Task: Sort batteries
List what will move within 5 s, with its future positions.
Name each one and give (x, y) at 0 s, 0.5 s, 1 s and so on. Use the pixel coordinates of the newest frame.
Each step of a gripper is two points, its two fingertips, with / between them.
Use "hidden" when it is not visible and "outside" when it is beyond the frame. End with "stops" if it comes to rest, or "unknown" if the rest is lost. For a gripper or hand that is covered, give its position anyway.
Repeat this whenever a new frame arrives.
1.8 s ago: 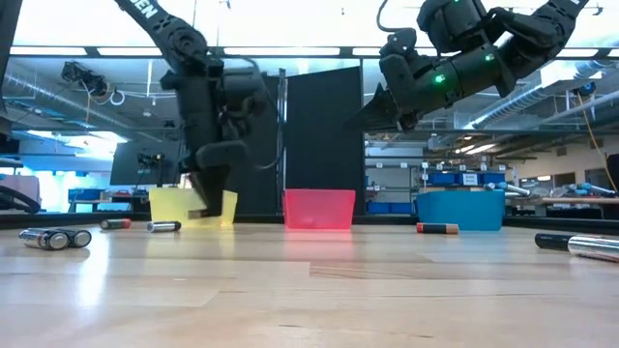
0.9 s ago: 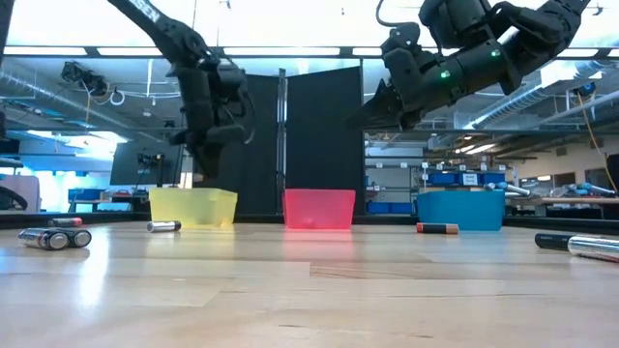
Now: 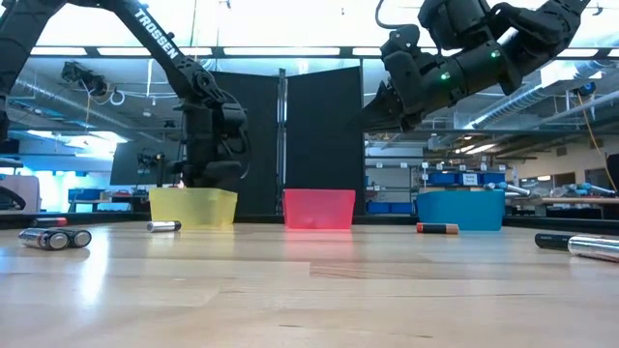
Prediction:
black and red battery: (49, 222) (58, 222) (71, 223) (87, 223) (102, 223) (122, 224) (136, 224) (134, 224) (135, 224) (142, 221) (180, 193)
robot's left gripper: (201, 208)/(206, 209) (202, 205)/(210, 206) (209, 171)/(217, 173) (216, 153)/(220, 153) (130, 166)/(132, 167) (112, 208)/(127, 211) (123, 219)/(142, 221) (125, 219)/(138, 221) (128, 226)/(137, 227) (123, 232)/(127, 232) (188, 198)/(190, 198)
robot's right gripper: (346, 128)/(346, 128) (347, 131)/(347, 131) (348, 133)/(348, 133) (349, 133)/(349, 133) (350, 132)/(350, 132) (350, 132)/(350, 132) (350, 132)/(350, 132) (350, 132)/(350, 132) (350, 132)/(350, 132) (350, 132)/(350, 132) (353, 115)/(353, 116)

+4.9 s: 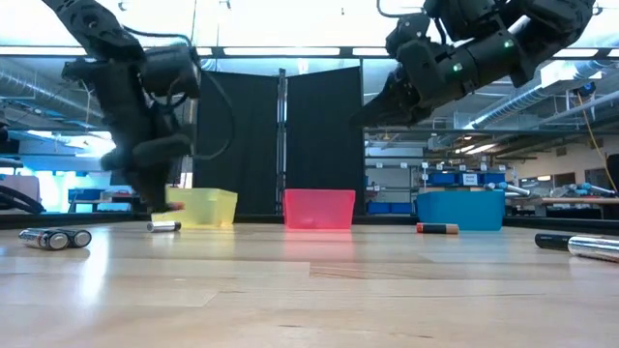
black and red battery: (166, 208) (237, 133) (308, 58) (328, 34) (330, 35) (338, 30) (336, 37) (379, 59) (434, 148) hidden hidden
robot's left gripper: (159, 210)/(161, 210) (279, 112)/(280, 109) (309, 65)/(309, 61) (331, 39)/(330, 35) (333, 39)/(332, 34) (340, 36)/(339, 32) (341, 46)/(340, 37) (339, 83)/(341, 77) (330, 85)/(331, 80) (328, 87)/(329, 82) (328, 90)/(329, 84)
robot's right gripper: (350, 123)/(351, 124) (356, 96)/(356, 97) (333, 40)/(334, 54) (332, 19)/(333, 36) (333, 16)/(333, 31) (333, 14)/(333, 28) (333, 18)/(333, 25) (374, 52)/(376, 56) (433, 160)/(437, 161) (454, 210)/(459, 210) (448, 214)/(455, 214)

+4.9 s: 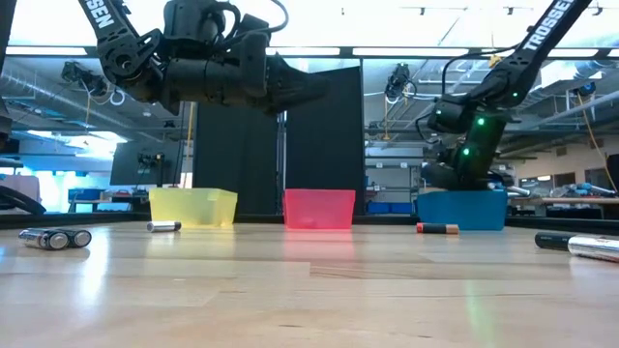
silver and black battery: (44, 239) (44, 239) (44, 239) (44, 239) (44, 239) (44, 239) (44, 239) (36, 240) (30, 241) (137, 174) (269, 135)
black and copper battery: (68, 237) (68, 237) (68, 237) (68, 237) (68, 237) (68, 237) (68, 237) (78, 237) (93, 236) (110, 235) (100, 235)
robot's left gripper: (328, 89)/(329, 84) (328, 93)/(329, 88) (319, 98)/(318, 95) (233, 120)/(232, 120) (58, 158)/(54, 157) (36, 205)/(6, 204) (43, 225)/(10, 229) (29, 233)/outside (6, 261)/outside (122, 180)/(115, 180) (261, 140)/(261, 139)
robot's right gripper: (452, 215)/(457, 215) (434, 180)/(448, 181) (419, 132)/(420, 133) (392, 116)/(392, 117) (378, 119)/(379, 121) stops

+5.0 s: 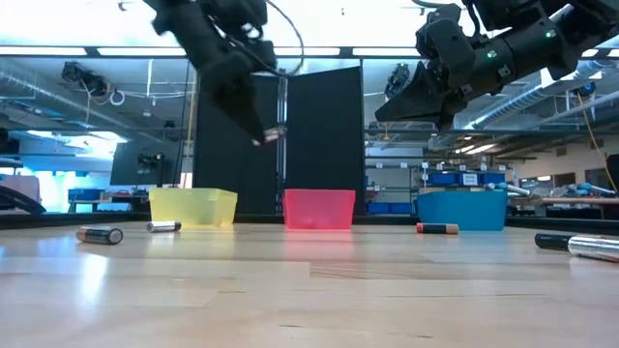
silver and black battery: (269, 135) (306, 159) hidden hidden hidden hidden hidden hidden hidden hidden hidden
black and copper battery: (440, 228) (440, 228) (440, 228) (440, 228) (440, 228) (440, 228) (440, 228) (439, 228) (437, 228) (434, 228) (423, 222)
robot's left gripper: (261, 140)/(261, 139) (303, 175)/(303, 175) (303, 211)/(304, 211) (300, 219)/(301, 219) (312, 177)/(313, 176) (311, 125)/(312, 124) (290, 109)/(289, 107) (289, 104)/(287, 103) (288, 106)/(287, 105) (286, 117)/(284, 116) (288, 108)/(286, 105)
robot's right gripper: (378, 117)/(378, 118) (378, 118)/(379, 119) (379, 119)/(379, 120) (379, 119)/(379, 120) (388, 129)/(388, 130) (413, 164)/(414, 165) (476, 166)/(480, 175) (466, 185)/(468, 185) (456, 228)/(457, 224) (446, 232)/(448, 229) (444, 233)/(444, 232)

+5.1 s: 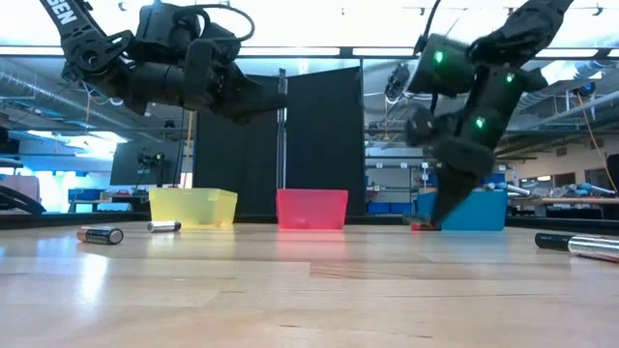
black and copper battery: (421, 220) (339, 88) (335, 46) (335, 32) (336, 25) (337, 21) (338, 22) (338, 20) (328, 11) (261, 65) (212, 145)
robot's left gripper: (289, 101)/(287, 98) (291, 51)/(288, 45) (330, 35)/(325, 18) (336, 18)/(332, 8) (334, 9)/(331, 5) (336, 6)/outside outside outside outside (265, 68)/(265, 66) (209, 140)/(210, 140)
robot's right gripper: (434, 225)/(435, 224) (342, 99)/(344, 101) (338, 52)/(339, 55) (339, 44)/(340, 47) (338, 41)/(339, 44) (338, 39)/(339, 42) (338, 38)/(339, 41) (338, 38)/(339, 42) (340, 38)/(346, 50) (367, 88)/(372, 90) (367, 111)/(367, 111)

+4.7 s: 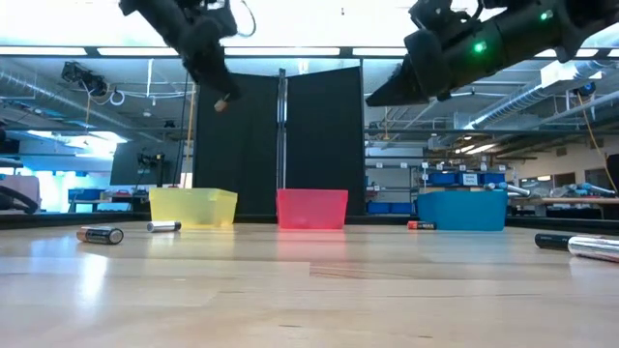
black and copper battery: (226, 100) (202, 175) hidden hidden hidden hidden hidden hidden hidden hidden hidden
silver battery: (602, 249) (602, 249) (602, 249) (602, 249) (602, 249) (602, 249) (602, 249) (602, 249) (600, 249) (593, 249) (589, 249)
robot's left gripper: (238, 96)/(238, 95) (209, 169)/(210, 169) (205, 215)/(206, 215) (205, 217)/(209, 218) (220, 178)/(225, 180) (253, 134)/(255, 132) (265, 107)/(263, 102) (263, 107)/(261, 103) (263, 109)/(261, 104) stops
robot's right gripper: (368, 103)/(370, 104) (367, 115)/(367, 115) (367, 124)/(367, 124) (368, 128)/(369, 129) (368, 130)/(371, 130) (385, 152)/(388, 155) (454, 148)/(460, 162) (569, 173)/(587, 191) (610, 225)/outside (614, 256)/outside (572, 242)/(573, 243)

